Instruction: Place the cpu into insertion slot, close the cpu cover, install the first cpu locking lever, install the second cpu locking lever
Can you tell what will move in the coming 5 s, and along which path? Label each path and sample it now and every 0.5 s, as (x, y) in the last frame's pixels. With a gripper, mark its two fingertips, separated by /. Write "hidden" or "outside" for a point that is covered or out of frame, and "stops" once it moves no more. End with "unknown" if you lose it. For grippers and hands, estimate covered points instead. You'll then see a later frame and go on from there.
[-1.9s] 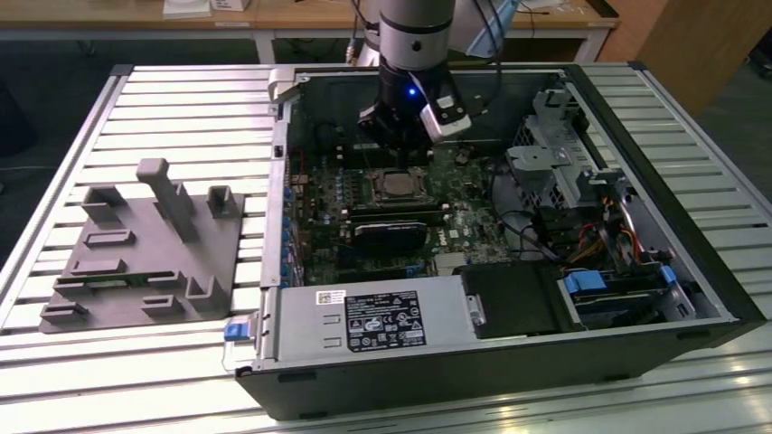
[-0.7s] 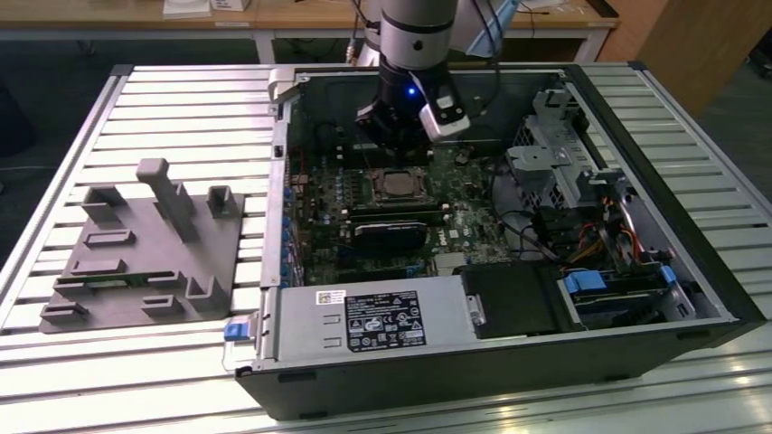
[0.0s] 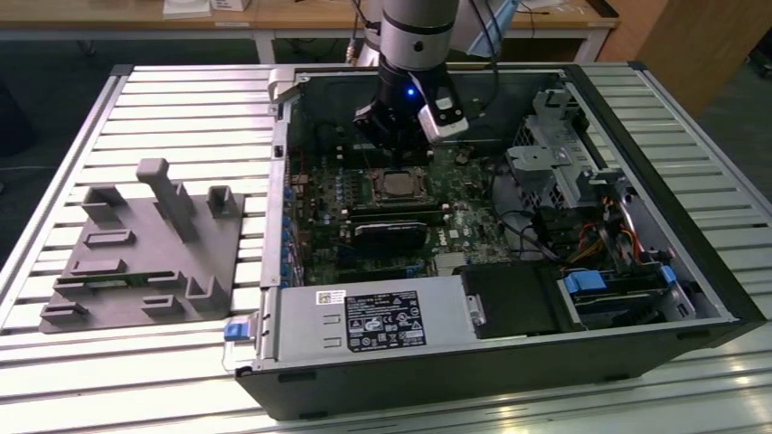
gripper: (397, 172)/(397, 172) (389, 173)/(388, 173) (378, 173)/(377, 173) (367, 174)/(366, 174) (361, 175)/(360, 175) (361, 173)/(360, 173) (361, 170)/(361, 170) (359, 167)/(358, 167) (355, 165)/(355, 165) stops

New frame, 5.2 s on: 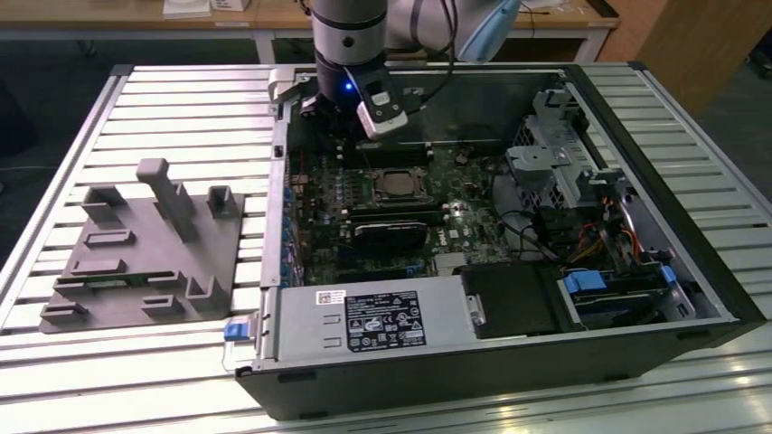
metal cpu locking lever: (363, 153) (363, 153) (363, 153) (363, 153) (364, 153) (367, 152) (370, 152) (373, 151) (383, 155) (392, 160) (392, 160)
gripper: (354, 161)/(354, 161) (353, 159)/(353, 159) (353, 157)/(352, 157) (353, 154)/(352, 154) (352, 152)/(352, 152) (355, 151)/(355, 151) (362, 150)/(361, 150) (370, 150)/(370, 150) (378, 149)/(377, 149) stops

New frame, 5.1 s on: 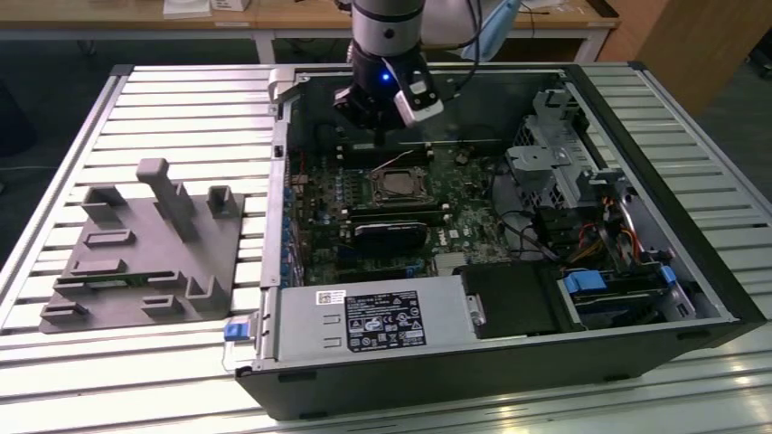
gripper: (381, 150)/(381, 150) (386, 151)/(385, 151) (390, 152)/(389, 152) (393, 153)/(393, 153) (396, 153)/(395, 153) (398, 153)/(398, 153) (400, 153)/(400, 153) stops

